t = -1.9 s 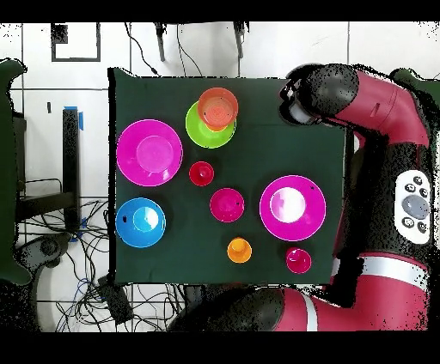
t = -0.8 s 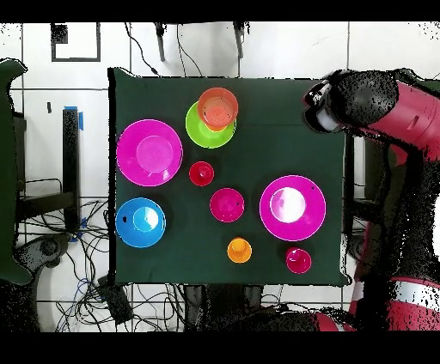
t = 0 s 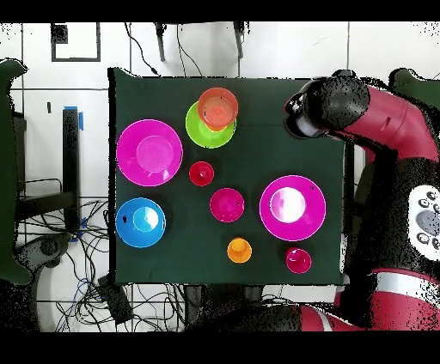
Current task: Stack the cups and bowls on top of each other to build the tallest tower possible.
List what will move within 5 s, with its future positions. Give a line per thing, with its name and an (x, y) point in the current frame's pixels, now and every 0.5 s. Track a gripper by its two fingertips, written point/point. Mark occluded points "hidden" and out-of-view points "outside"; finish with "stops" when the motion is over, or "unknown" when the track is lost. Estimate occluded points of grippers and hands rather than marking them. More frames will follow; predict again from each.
gripper: (299, 114)/(310, 125) (277, 123)/(289, 133) (261, 132)/(272, 141) (243, 140)/(254, 149) (223, 144)/(235, 153) (215, 137)/(226, 146) (230, 138)/(240, 148) (231, 149)/(241, 158) (214, 158)/(225, 167) (200, 159)/(211, 166) (199, 162)/(209, 170)

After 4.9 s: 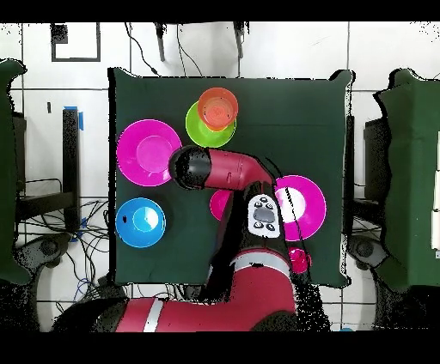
small red cup: hidden hidden hidden (203, 177) (204, 177) (207, 177) (208, 170) hidden hidden (208, 170) (208, 170)
gripper: (199, 162)/(209, 169) (196, 157)/(207, 165) (193, 163)/(203, 170) (188, 174)/(196, 179) (196, 181)/(196, 181) (203, 182)/(203, 182) (215, 175)/(215, 175) (234, 151)/(236, 153) (240, 142)/(251, 151) (246, 136)/(256, 147) (230, 140)/(239, 151)

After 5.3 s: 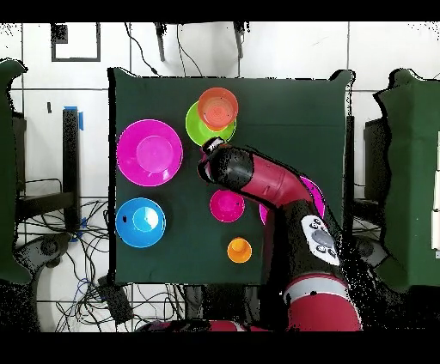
gripper: (219, 146)/(228, 156) (200, 154)/(209, 164) (190, 163)/(200, 173) (198, 170)/(208, 179) (209, 169)/(219, 178) (213, 169)/(222, 178) (214, 168)/(222, 176) (218, 171)/(218, 171) (217, 171)/(217, 171) (213, 167)/(222, 176) (213, 167)/(222, 176)

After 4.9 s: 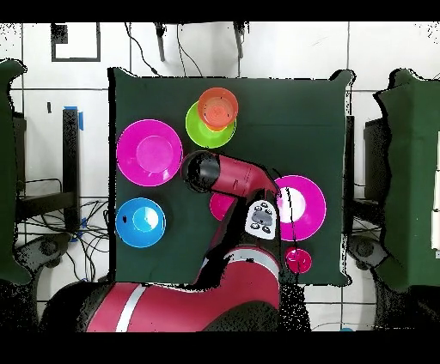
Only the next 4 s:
small red cup: hidden hidden hidden hidden (206, 151) (215, 147) (224, 143) (233, 128) (246, 106)
gripper: (213, 167)/(222, 176) (215, 166)/(225, 175) (222, 163)/(222, 163) (218, 158)/(218, 158) (217, 156)/(217, 156) (226, 156)/(226, 156) (237, 154)/(237, 154) (246, 139)/(246, 139) (271, 99)/(271, 99)

